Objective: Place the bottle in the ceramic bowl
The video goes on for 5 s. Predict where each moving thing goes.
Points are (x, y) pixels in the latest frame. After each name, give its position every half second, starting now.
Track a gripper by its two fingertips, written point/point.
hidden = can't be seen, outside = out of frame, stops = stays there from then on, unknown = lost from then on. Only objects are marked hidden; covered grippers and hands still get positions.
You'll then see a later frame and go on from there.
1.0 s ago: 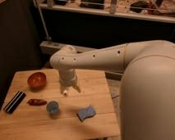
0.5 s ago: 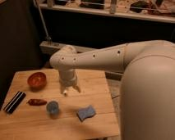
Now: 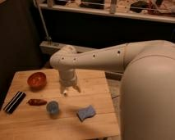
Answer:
clear plastic bottle with white label: (64, 85) (64, 85) (64, 85) (64, 85) (64, 85) (64, 85) (63, 85) hidden hidden (53, 63) (47, 66)
robot's right gripper: (62, 92)/(79, 90) (62, 92)/(79, 90) (62, 92)/(79, 90) (61, 91)/(78, 90) (60, 79)/(76, 77) (59, 74)/(73, 71) (60, 77)/(72, 74) (65, 70)/(70, 69) (65, 60)/(66, 60) (51, 54)/(52, 54) (39, 59)/(40, 59)

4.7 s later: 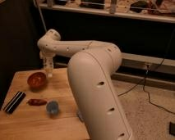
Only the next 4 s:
clear plastic bottle with white label: (49, 65) (45, 67) (42, 69) (38, 70) (37, 71) (35, 72) stops
robot's right gripper: (46, 56)/(47, 56) (37, 59)/(38, 59) (35, 59)/(37, 58) (28, 63)/(40, 58) (25, 67)/(42, 62) (22, 71)/(39, 67) (32, 63)/(47, 61) (49, 59)/(64, 57) (55, 57)/(70, 54)

